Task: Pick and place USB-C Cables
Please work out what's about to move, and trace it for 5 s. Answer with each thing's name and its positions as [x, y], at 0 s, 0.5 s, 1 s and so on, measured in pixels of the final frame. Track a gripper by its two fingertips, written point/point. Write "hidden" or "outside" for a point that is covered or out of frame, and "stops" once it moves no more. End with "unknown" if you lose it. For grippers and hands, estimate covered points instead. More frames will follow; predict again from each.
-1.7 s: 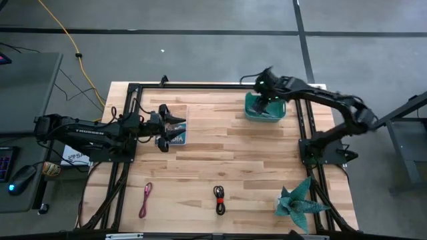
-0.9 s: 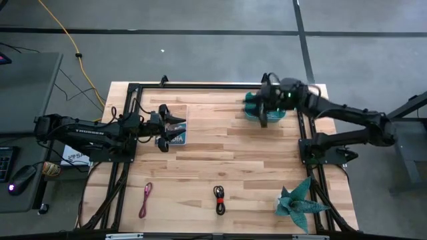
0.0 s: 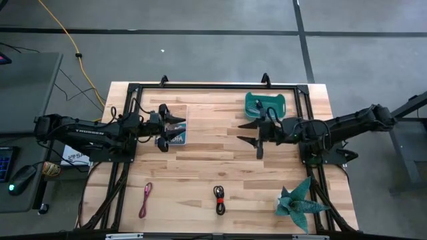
robot's left gripper: [186, 121]/[186, 129] [186, 121]/[186, 129] [186, 121]/[186, 129] [186, 121]/[186, 129] [186, 121]/[186, 129] [186, 121]/[186, 130] [186, 122]/[186, 130] [186, 122]/[186, 130] [186, 122]/[186, 130] [182, 106]/[182, 116] [184, 103]/[184, 113]
robot's right gripper: [237, 136]/[238, 127] [242, 120]/[243, 116] [242, 120]/[242, 120] [264, 123]/[264, 123] [264, 134]/[264, 134] [265, 136]/[265, 136] stops

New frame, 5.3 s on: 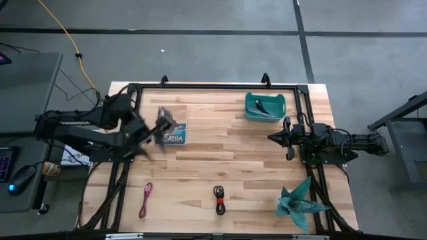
robot's left gripper: [166, 152]/[157, 160] [157, 169]/[146, 176] [162, 196]/[153, 204] [152, 193]/[146, 201] [148, 193]/[148, 201] [142, 194]/[148, 200] [142, 194]/[148, 199] [142, 195]/[147, 200] [143, 196]/[147, 199] [147, 196]/[147, 196] [173, 192]/[173, 192]

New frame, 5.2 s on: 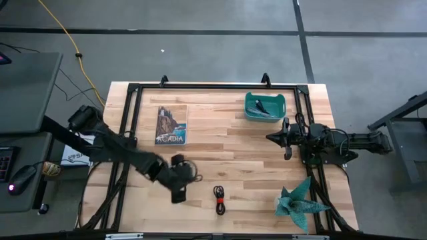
pink bundled USB-C cable: hidden hidden [215, 121] [203, 124] [203, 127] [203, 129] [203, 130] [205, 132] [212, 136] stops
robot's left gripper: [191, 181]/[191, 181] [223, 147]/[223, 147] [218, 120]/[218, 120] [203, 124]/[203, 124] [205, 126]/[205, 126] [205, 130]/[205, 130] [205, 130]/[205, 130] [206, 133]/[206, 133] [214, 137]/[214, 137] [217, 135]/[217, 135] [217, 136]/[217, 136]
robot's right gripper: [266, 137]/[266, 137] [265, 137]/[265, 137] [265, 137]/[265, 137] [269, 125]/[269, 125] [265, 126]/[265, 126] [260, 133]/[261, 126] [259, 134]/[260, 125] [237, 133]/[239, 122] [216, 144]/[216, 133] [213, 147]/[212, 136] [212, 142]/[212, 139]

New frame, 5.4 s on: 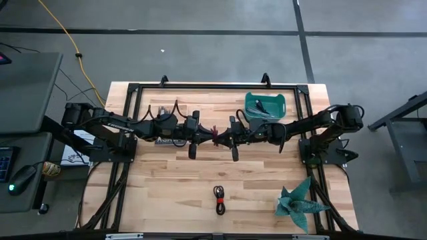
pink bundled USB-C cable: [215, 136] [215, 136] [215, 136] [216, 135] [246, 127] [257, 122] [253, 104] hidden hidden hidden [264, 106]
robot's left gripper: [217, 136]/[217, 136] [217, 135]/[217, 136] [217, 133]/[217, 138] [214, 128]/[214, 138] [190, 117]/[191, 127] stops
robot's right gripper: [212, 141]/[212, 140] [212, 141]/[212, 141] [213, 141]/[213, 141] [214, 141]/[214, 140] [241, 129]/[241, 129] [252, 127]/[252, 127] [248, 110]/[248, 110] [259, 99]/[259, 99] [265, 108]/[265, 108] [269, 107]/[269, 107] [267, 111]/[267, 111]

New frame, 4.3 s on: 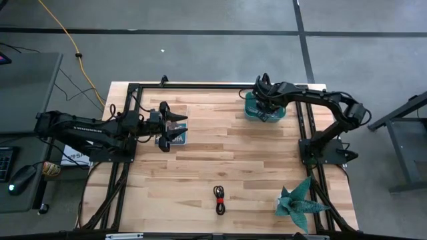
robot's right gripper: [270, 108]/[270, 108] [267, 110]/[267, 110] [267, 112]/[267, 112] [266, 112]/[267, 112] [266, 112]/[267, 111] [265, 112]/[268, 110] [263, 112]/[269, 107] [265, 104]/[270, 99] [273, 92]/[279, 86] [257, 116]/[257, 108] [259, 140]/[259, 129]

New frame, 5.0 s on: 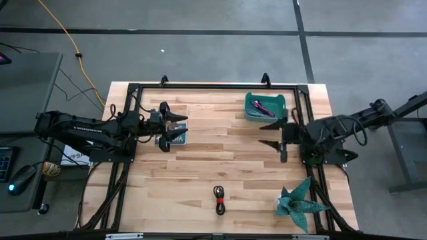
robot's right gripper: [259, 140]/[259, 129] [259, 135]/[259, 125] [257, 135]/[257, 124] [257, 135]/[257, 124] [257, 135]/[257, 124] [257, 135]/[257, 125] [257, 135]/[257, 125] [257, 128]/[257, 127] stops

